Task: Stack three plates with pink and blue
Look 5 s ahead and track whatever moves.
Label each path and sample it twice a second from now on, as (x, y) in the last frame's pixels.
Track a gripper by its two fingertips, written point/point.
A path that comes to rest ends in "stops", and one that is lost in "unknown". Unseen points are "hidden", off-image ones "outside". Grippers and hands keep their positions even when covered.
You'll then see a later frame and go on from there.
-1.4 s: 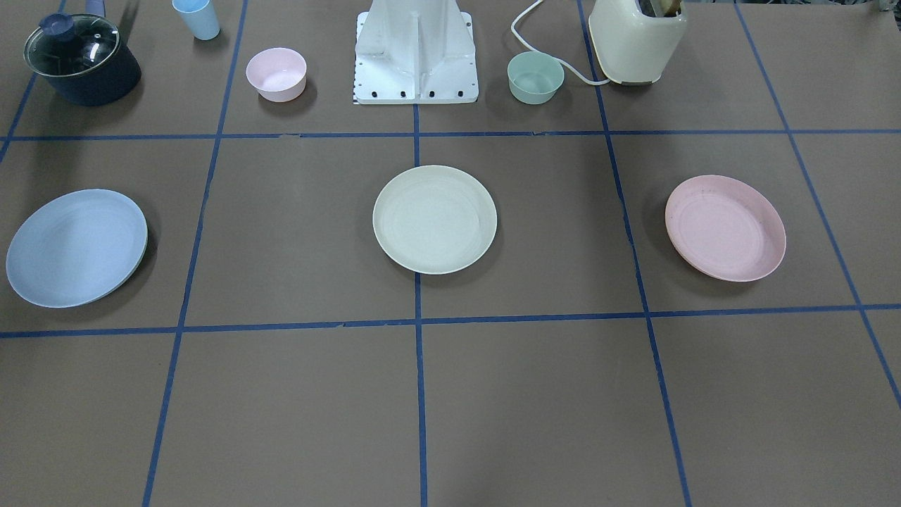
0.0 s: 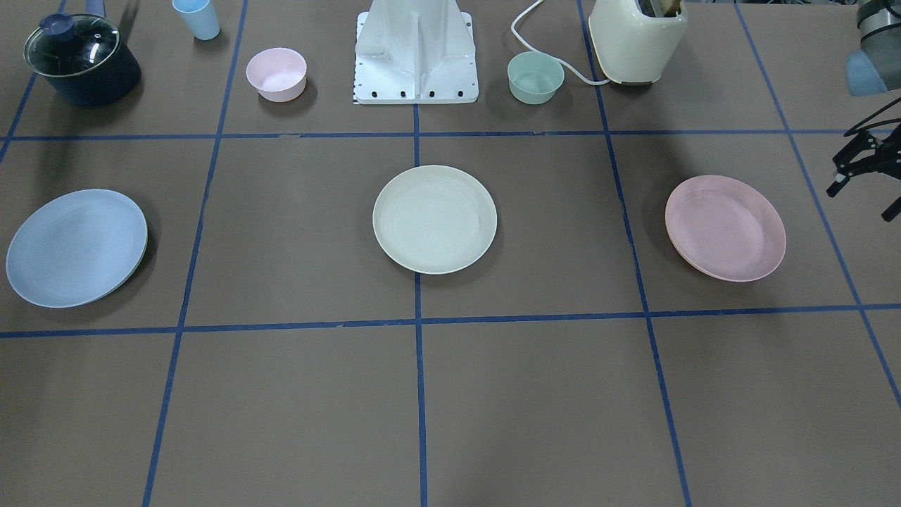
pink plate: (725, 228) (724, 228) (723, 227) (717, 226) (672, 218) (629, 211) (589, 210) (530, 213) (472, 215) (434, 217) (434, 217)
robot's left gripper: (885, 218)/(833, 195) (830, 234)/(785, 220) (799, 240)/(760, 231) (777, 240)/(767, 238) (746, 228)/(743, 227) (689, 224)/(687, 223) (557, 213)/(555, 212) (498, 209)/(496, 209) (505, 215)/(487, 211) (620, 246)/(569, 227) (788, 236)/(728, 211)
robot's right gripper: outside outside outside outside outside outside outside outside outside outside (31, 219)/outside

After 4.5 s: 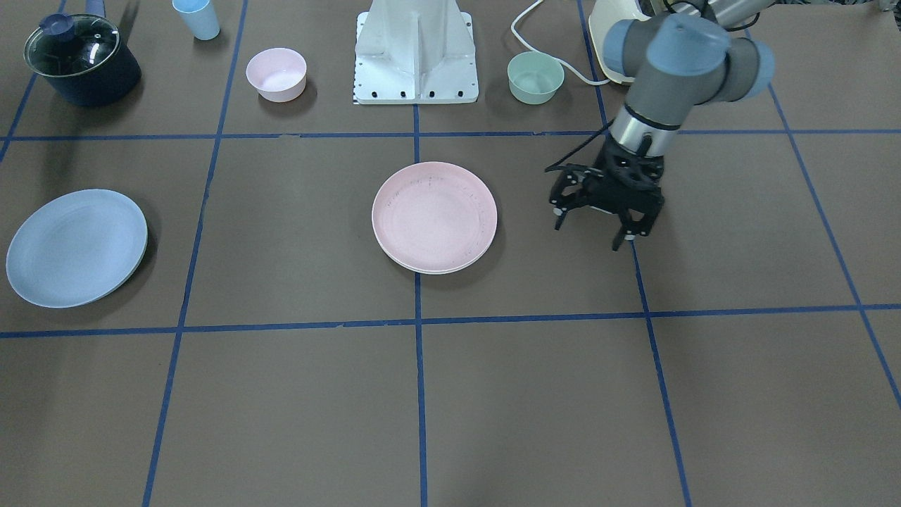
blue plate: (76, 248) (76, 248) (76, 248) (76, 248) (85, 240) (138, 250) (213, 247) (309, 231) (405, 215) (438, 211) (436, 212)
robot's left gripper: (610, 245)/(559, 227) (778, 237)/(719, 213) (846, 224)/(782, 200) stops
robot's right gripper: outside (30, 218)/outside (40, 231)/outside (40, 240)/(0, 244) (33, 246)/(26, 247) (58, 248)/(56, 248) (166, 274)/(164, 275) (317, 238)/(314, 239) (370, 208)/(367, 209) (382, 205)/(380, 206) (379, 209)/(354, 211)

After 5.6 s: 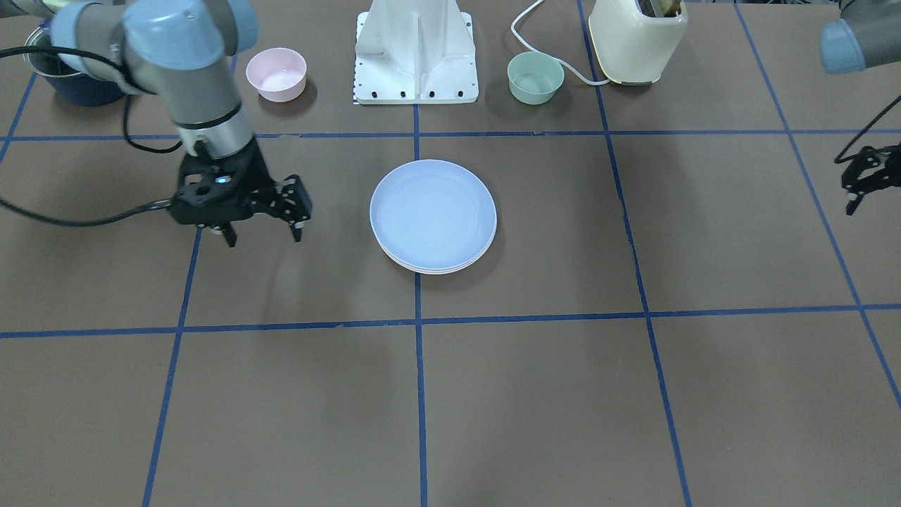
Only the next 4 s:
robot's left gripper: outside/(859, 212) outside outside outside outside outside stops
robot's right gripper: (299, 237)/(240, 243) (99, 259)/(26, 277) outside outside stops

